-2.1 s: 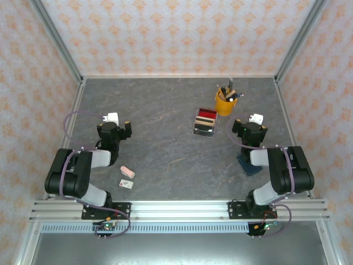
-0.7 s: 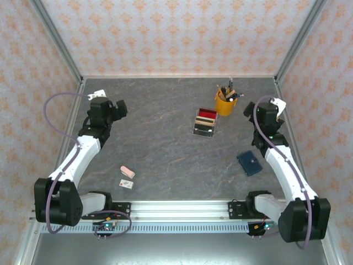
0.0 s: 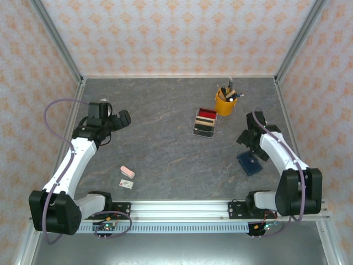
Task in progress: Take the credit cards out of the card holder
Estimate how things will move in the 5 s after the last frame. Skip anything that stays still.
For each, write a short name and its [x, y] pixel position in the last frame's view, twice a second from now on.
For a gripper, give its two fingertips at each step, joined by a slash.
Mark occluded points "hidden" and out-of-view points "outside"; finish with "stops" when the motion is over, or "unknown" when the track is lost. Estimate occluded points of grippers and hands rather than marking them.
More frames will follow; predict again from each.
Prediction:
blue card holder: [249, 163] [246, 163] [239, 163] [223, 164] [220, 165] [214, 164] [210, 164] [209, 163] [201, 157] [188, 148] [178, 140]
robot's left gripper: [106, 124]/[125, 117] [110, 125]/[128, 118] [121, 129]/[138, 121] [152, 145]/[167, 137] [184, 162]/[197, 155] [193, 166]/[203, 161] [200, 166]/[207, 162] [199, 165]/[206, 161] [203, 160]/[206, 158] [194, 151]/[195, 151] [171, 139]/[171, 139]
robot's right gripper: [245, 143]/[263, 154] [244, 149]/[260, 162] [232, 150]/[247, 163] [217, 148]/[232, 160] [219, 154]/[233, 164] [209, 157]/[219, 166] [214, 161]/[219, 165] [214, 161]/[218, 164] [213, 160]/[218, 163] [210, 146]/[218, 150] [183, 137]/[191, 139]

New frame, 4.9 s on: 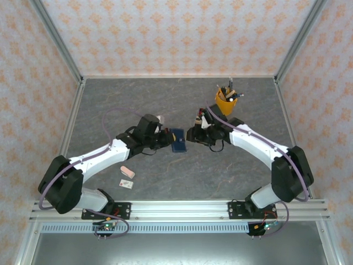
blue card holder: [178, 140] [176, 140] [174, 141] [173, 142] [173, 142] [172, 142] [173, 145] [174, 146] [173, 146] [171, 147] [167, 148]
robot's left gripper: [173, 139]/[174, 139] [170, 139]/[170, 139] [169, 139]/[170, 139] [169, 140]/[170, 139] [169, 140]/[170, 140] [166, 140]/[167, 140] [168, 143]/[168, 142] [168, 144]/[169, 144] [163, 145]/[169, 143] [143, 143]/[159, 135] [135, 144]/[151, 134]
robot's right gripper: [188, 139]/[197, 141] [175, 136]/[181, 138] [174, 138]/[180, 139] [176, 141]/[180, 141] [175, 142]/[179, 142] [186, 143]/[186, 143] [181, 142]/[187, 143] [179, 146]/[184, 147] [182, 147]/[182, 147] [179, 141]/[179, 141] [170, 139]/[170, 139]

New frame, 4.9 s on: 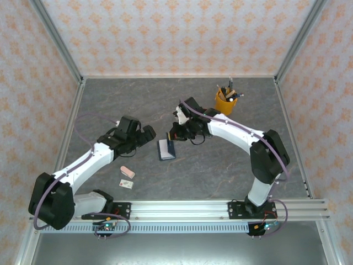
blue card holder: [167, 149] [167, 148] [176, 147] stops
robot's left gripper: [135, 143]/[152, 134] [141, 145]/[155, 136] [156, 147]/[164, 142] [161, 143]/[166, 140] [166, 146]/[171, 143] [163, 148]/[171, 144] [166, 149]/[172, 146] [170, 146]/[174, 144] [180, 148]/[184, 146] [179, 147]/[185, 145] [168, 142]/[173, 140]
robot's right gripper: [171, 139]/[171, 139] [182, 139]/[182, 139] [198, 147]/[198, 147] [199, 147]/[199, 147] [199, 148]/[199, 148] [199, 148]/[199, 148] [199, 148]/[199, 148] [198, 149]/[198, 149] [197, 150]/[197, 150] [199, 148]/[200, 148] [195, 138]/[200, 139]

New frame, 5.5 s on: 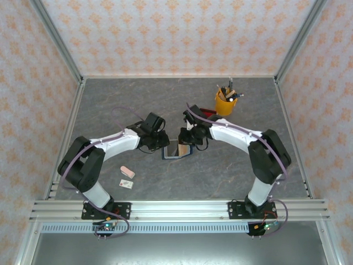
black credit card: [172, 149] [172, 149] [173, 149] [173, 149] [173, 149] [175, 149] [176, 149] [176, 150] [176, 150] [179, 149] [182, 146]
robot's right gripper: [181, 142]/[183, 143] [180, 146]/[182, 147] [179, 148]/[181, 148] [176, 149]/[179, 150] [178, 150]/[178, 150] [181, 151]/[181, 151] [180, 150]/[183, 151] [180, 150]/[183, 151] [180, 151]/[182, 151] [184, 151]/[184, 151] [185, 147]/[186, 147]

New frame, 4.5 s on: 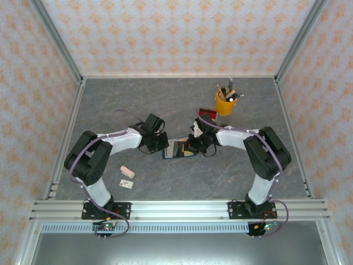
black credit card: [179, 149] [182, 146] [177, 131] [174, 120] [175, 115] [179, 112] [192, 111] [200, 119] [204, 122] [204, 126] [204, 127]
robot's left gripper: [166, 146]/[166, 146] [159, 145]/[162, 144] [156, 136]/[166, 127] [168, 123]/[172, 118] [171, 118]/[171, 118] [173, 116]/[173, 116] [141, 131]/[158, 123] [130, 136]/[148, 130] stops
robot's right gripper: [184, 151]/[184, 151] [185, 147]/[185, 147] [178, 135]/[179, 135] [180, 120]/[180, 120] [180, 116]/[180, 117] [180, 111]/[180, 111] [198, 109]/[198, 109] [202, 117]/[202, 117] [205, 119]/[206, 119] [205, 123]/[205, 123] [203, 121]/[205, 117]

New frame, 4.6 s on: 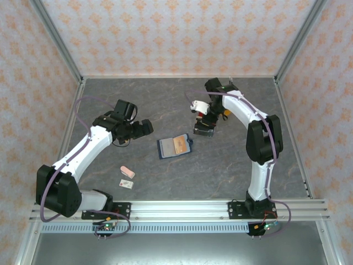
robot's left gripper: [131, 137]/[149, 130] [131, 138]/[150, 131] [138, 144]/[155, 136] [156, 146]/[170, 138] [167, 146]/[173, 142] [175, 146]/[178, 143] [173, 147]/[177, 145] stops
robot's right gripper: [205, 123]/[205, 122] [203, 120]/[205, 116] [201, 113]/[208, 111] [184, 133]/[190, 134] [180, 135]/[184, 135] [183, 142]/[187, 142] stops

